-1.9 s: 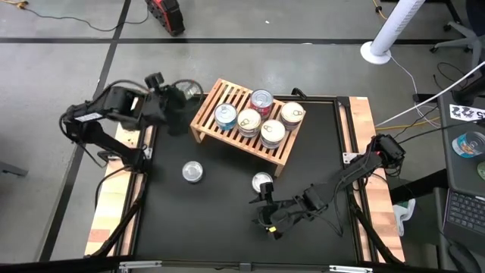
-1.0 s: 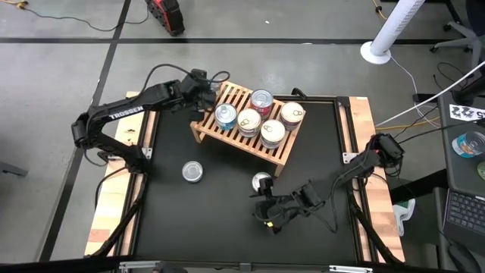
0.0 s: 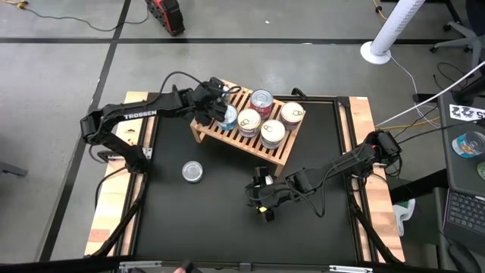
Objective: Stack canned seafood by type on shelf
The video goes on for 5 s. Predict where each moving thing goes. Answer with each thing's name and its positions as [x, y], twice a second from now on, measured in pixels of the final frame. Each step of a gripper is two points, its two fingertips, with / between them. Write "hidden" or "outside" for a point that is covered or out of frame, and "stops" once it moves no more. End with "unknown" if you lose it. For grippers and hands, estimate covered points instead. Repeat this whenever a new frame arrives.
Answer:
silver can with green and pink label: [192, 172] [192, 172] [192, 172] [192, 172] [192, 172] [192, 172] [194, 169] [195, 167] [196, 165] [202, 169] [213, 181]
left gripper: [215, 86]/[227, 101] [216, 86]/[229, 101] [210, 87]/[228, 108] [199, 112]/[210, 132] [192, 152]/[199, 174] [187, 160]/[201, 176] [187, 162]/[203, 174] [187, 162]/[203, 173] [189, 159]/[205, 171] [195, 162]/[209, 175] [210, 173]/[219, 189]
right gripper: [245, 187]/[247, 205] [245, 187]/[247, 205] [244, 187]/[247, 205] [242, 188]/[244, 206] [235, 193]/[238, 211] [226, 196]/[229, 213] [222, 196]/[226, 213] [221, 196]/[224, 212] [221, 196]/[224, 212] [221, 193]/[224, 210] [222, 192]/[225, 208]

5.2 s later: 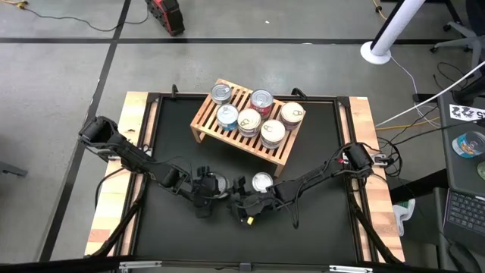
silver can with green and pink label: [217, 186] [224, 193] [226, 197] [226, 198] [226, 197] [226, 197] [222, 193] [217, 180] [209, 140] [204, 118] [204, 115]
left gripper: [217, 177]/[223, 195] [224, 185]/[226, 199] [226, 190]/[227, 202] [227, 191]/[226, 203] [227, 191]/[226, 204] [227, 190]/[226, 204] [223, 187]/[221, 200] [216, 173]/[215, 186] [206, 134]/[210, 146] [200, 114]/[207, 125] [201, 112]/[209, 122]
right gripper: [223, 191]/[226, 208] [224, 190]/[226, 207] [224, 190]/[226, 206] [224, 191]/[226, 206] [225, 191]/[226, 206] [226, 191]/[226, 206] [229, 186]/[228, 203] [239, 175]/[239, 192] [245, 184]/[248, 201] [246, 191]/[250, 209] [246, 190]/[250, 209]

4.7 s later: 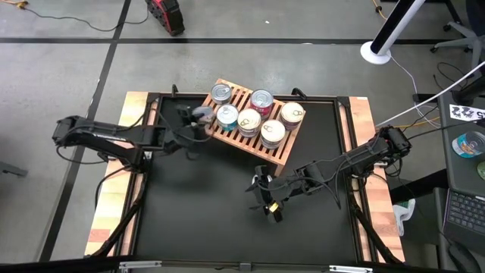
left gripper: [200, 112]/[208, 123] [201, 111]/[209, 122] [201, 111]/[210, 123] [201, 113]/[210, 125] [201, 114]/[211, 127] [199, 123]/[215, 136] [200, 133]/[219, 147] [210, 147]/[224, 163] [218, 158]/[226, 174] [221, 161]/[225, 176] [223, 162]/[225, 177]
right gripper: [246, 190]/[250, 209] [246, 190]/[250, 209] [246, 190]/[250, 209] [246, 190]/[250, 209] [246, 190]/[250, 209] [248, 192]/[253, 210] [252, 192]/[255, 209] [259, 181]/[254, 199] [264, 174]/[254, 191] [265, 173]/[254, 189] [265, 171]/[255, 187]

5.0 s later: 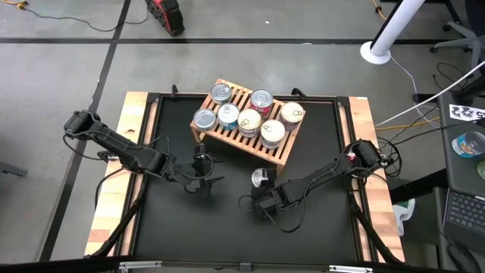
flat silver can: [261, 178] [260, 178] [252, 188] [242, 197] [239, 198] [237, 198] [236, 199] [236, 199] [235, 197] [235, 193] [234, 192]
left gripper: [223, 162]/[225, 177] [222, 171]/[223, 187] [233, 192]/[230, 207] [239, 196]/[234, 210] [238, 196]/[234, 210] [238, 196]/[234, 210] [238, 196]/[234, 210] [238, 197]/[234, 210] [237, 197]/[234, 210] stops
right gripper: [265, 171]/[255, 187] [264, 171]/[254, 187] [255, 180]/[246, 196] [242, 188]/[238, 206] [239, 189]/[236, 207] [235, 191]/[234, 208] [235, 190]/[235, 209] [236, 189]/[236, 210] [237, 187]/[233, 207] [238, 184]/[231, 202] [236, 184]/[230, 201]

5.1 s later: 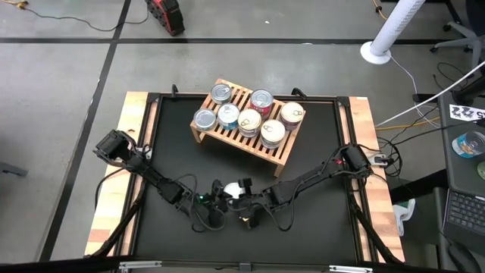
flat silver can: [233, 193] [230, 196] [227, 197] [230, 194] [218, 157] [203, 121] [203, 118] stops
left gripper: [233, 196]/[231, 209] [231, 195]/[230, 207] [229, 194]/[228, 205] [231, 190]/[232, 202] [219, 154]/[221, 165] [203, 118]/[207, 128] [203, 114]/[208, 125] [203, 113]/[208, 125] [204, 112]/[208, 124] stops
right gripper: [235, 184]/[230, 202] [230, 188]/[228, 206] [227, 189]/[226, 207] [234, 187]/[234, 206] [252, 195]/[252, 207] [257, 195]/[257, 204] stops

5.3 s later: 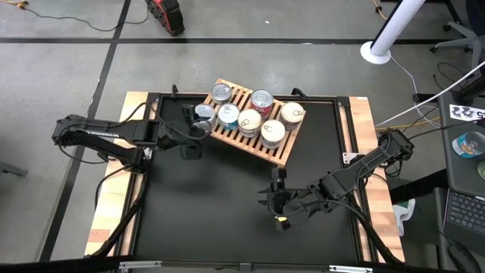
left gripper: [202, 108]/[203, 130] [180, 112]/[174, 133] [183, 124]/[181, 141] [186, 135]/[187, 149] [188, 139]/[190, 152] stops
right gripper: [257, 193]/[258, 202] [289, 168]/[286, 179] [291, 161]/[289, 170] [293, 155]/[292, 162] [297, 155]/[297, 162] stops

